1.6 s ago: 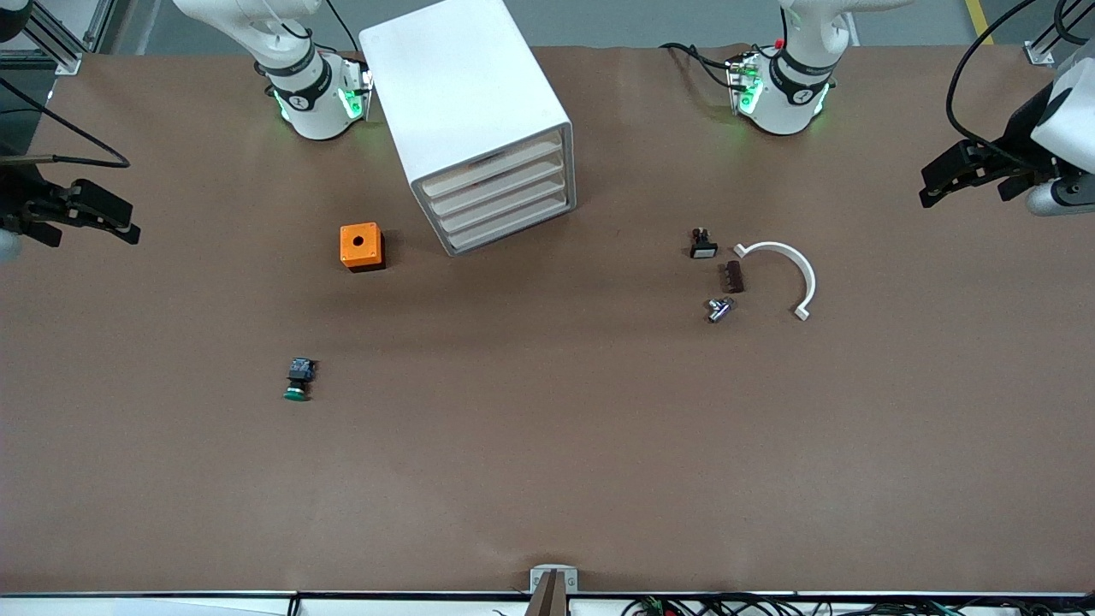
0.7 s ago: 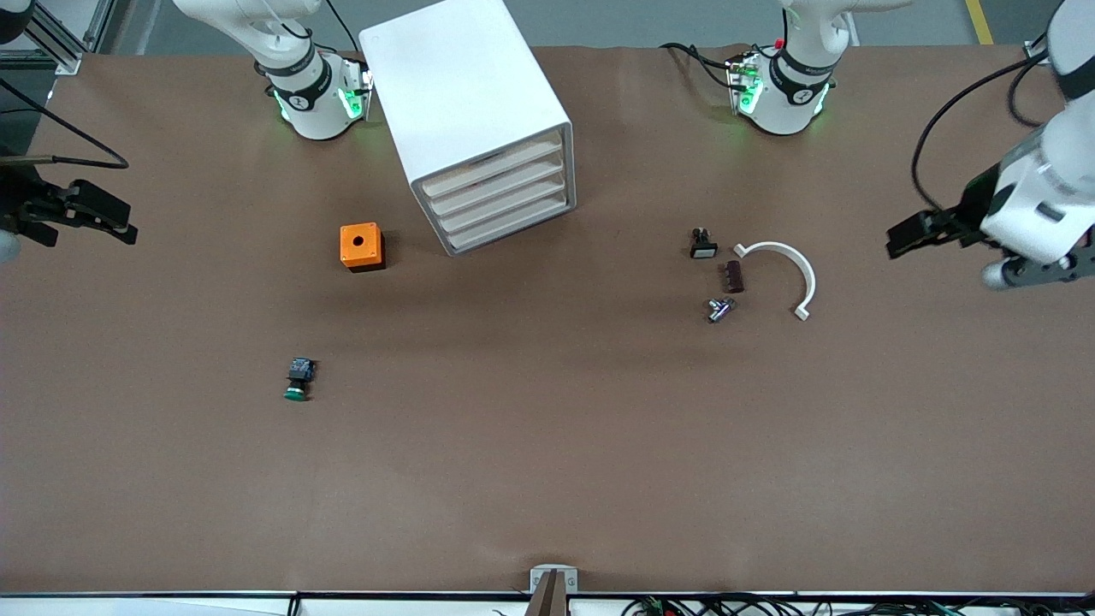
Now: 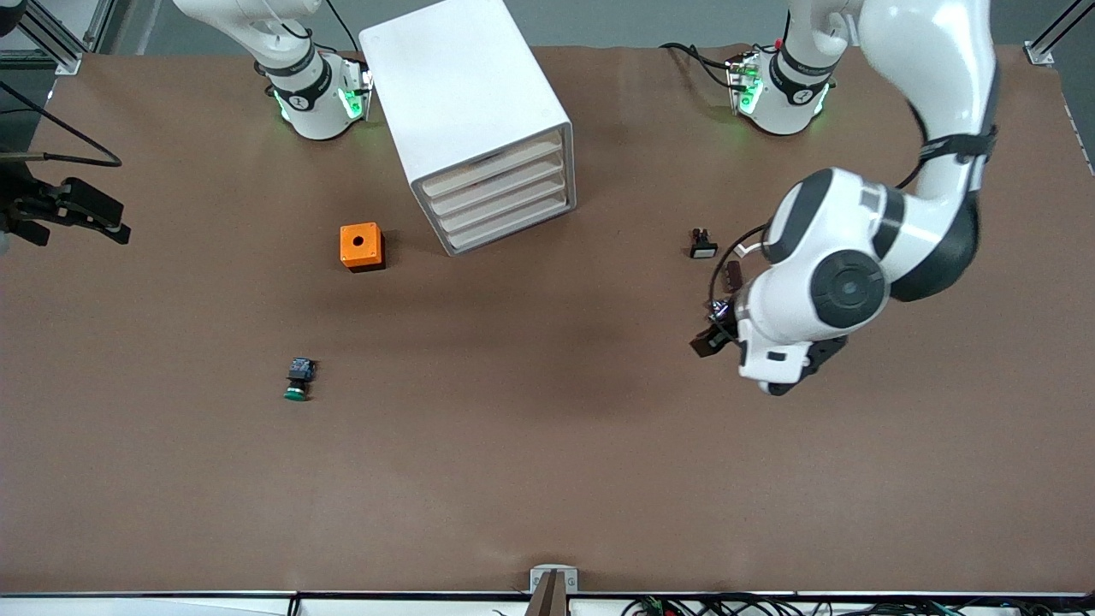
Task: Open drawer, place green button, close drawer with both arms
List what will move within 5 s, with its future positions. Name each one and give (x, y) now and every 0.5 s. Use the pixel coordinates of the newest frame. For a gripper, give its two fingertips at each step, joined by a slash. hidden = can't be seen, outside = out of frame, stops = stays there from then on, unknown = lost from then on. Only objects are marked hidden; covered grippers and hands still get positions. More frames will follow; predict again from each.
white drawer: (489, 180) (489, 180) (489, 180) (489, 180) (489, 180) (489, 180) (490, 181) (494, 189) (513, 221) stops
robot's left gripper: (701, 339)/(744, 305) (622, 333)/(643, 289) (562, 304)/(565, 258) (522, 265)/(517, 228) (513, 235)/(505, 210) (514, 219)/(506, 195) (511, 206)/(506, 192) (515, 216)/(514, 211) (539, 258)/(537, 253) (548, 285)/(541, 261) (562, 322)/(560, 280)
robot's right gripper: (51, 239)/(125, 237) (48, 241)/(123, 239) (113, 303)/(183, 298) (186, 337)/(246, 330) (238, 374)/(290, 373) (260, 377)/(308, 378) (267, 372)/(313, 375) (272, 373)/(317, 378) (277, 370)/(317, 376) (290, 369)/(310, 372) (281, 366)/(301, 369)

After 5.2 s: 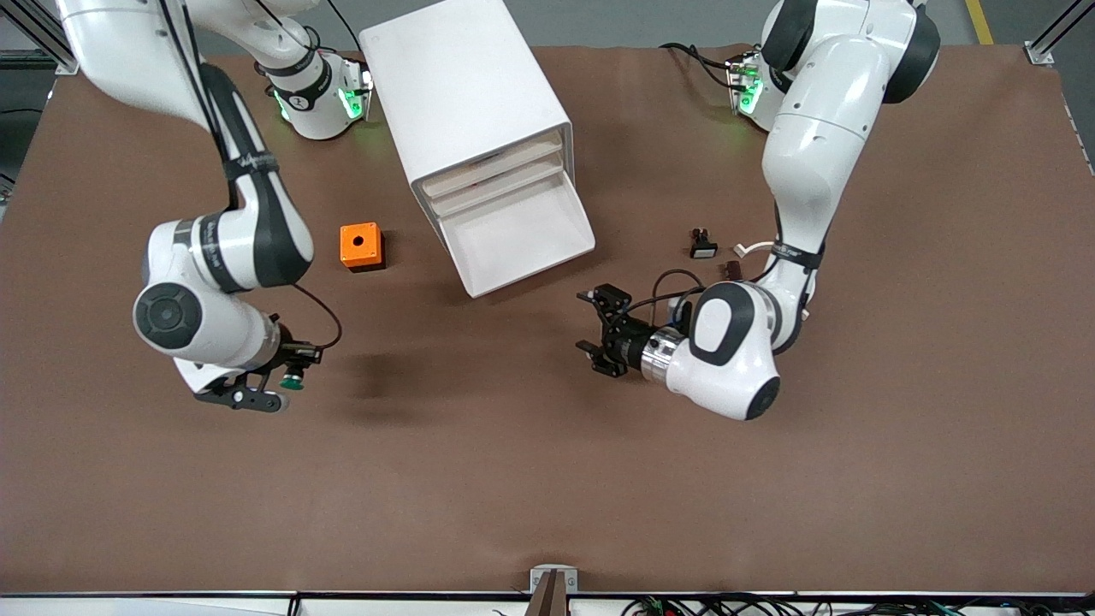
green push button: (294, 368) hidden (491, 253) (496, 253) (503, 253) (511, 251) (514, 249) (515, 249) (517, 248) hidden hidden
white drawer: (515, 228) (515, 228) (515, 228) (515, 228) (515, 228) (515, 228) (515, 228) (515, 228) (515, 228) (505, 210) (496, 191)
robot's left gripper: (578, 341)/(578, 296) (634, 362)/(637, 307) (688, 359)/(706, 303) (714, 353)/(754, 313) (726, 344)/(778, 316) (696, 338)/(751, 320) (648, 324)/(703, 313) (621, 333)/(673, 328) (589, 340)/(636, 337) (542, 299)/(586, 294) (513, 264)/(555, 256)
robot's right gripper: (290, 354)/(312, 357) (391, 294)/(412, 304) (488, 244)/(503, 260) (509, 235)/(521, 251) (509, 241)/(519, 257) (515, 237)/(525, 253) (517, 232)/(531, 252) (498, 200)/(524, 239) (395, 182)/(434, 226) (234, 195)/(292, 221) (142, 245)/(202, 251)

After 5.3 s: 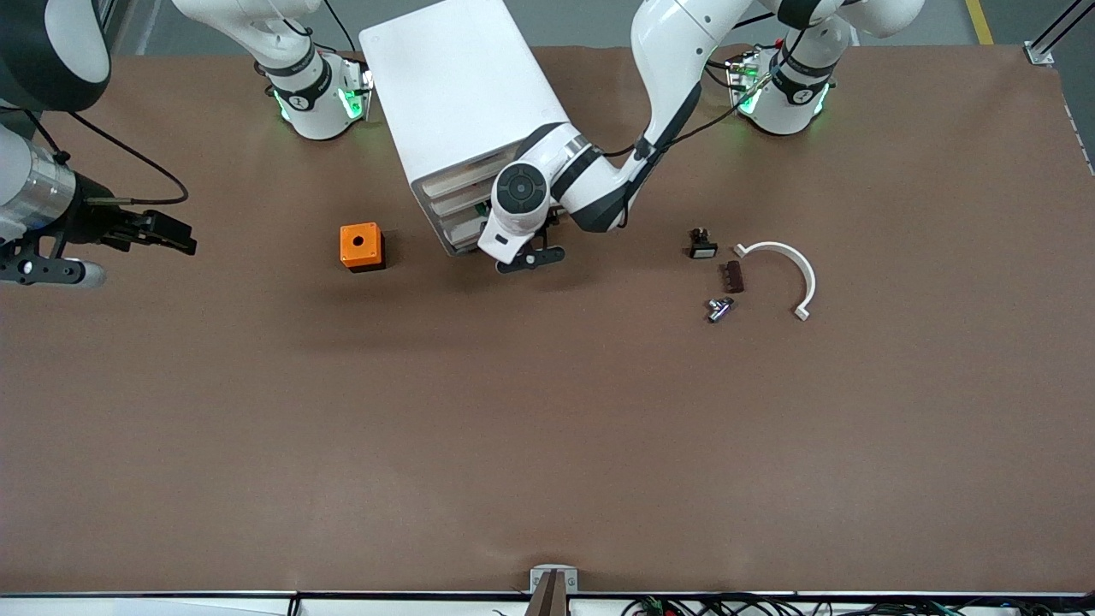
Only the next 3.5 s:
robot's left gripper: (498, 235)/(539, 225) (493, 225)/(534, 213) (561, 323)/(604, 301) (710, 366)/(758, 337) (854, 312)/(914, 294) (910, 262)/(977, 252) (929, 226)/(998, 219) (925, 209)/(994, 201)
robot's right gripper: (132, 245)/(192, 248) (128, 241)/(189, 240) (78, 227)/(145, 225) (58, 223)/(128, 223) (64, 209)/(133, 209) stops

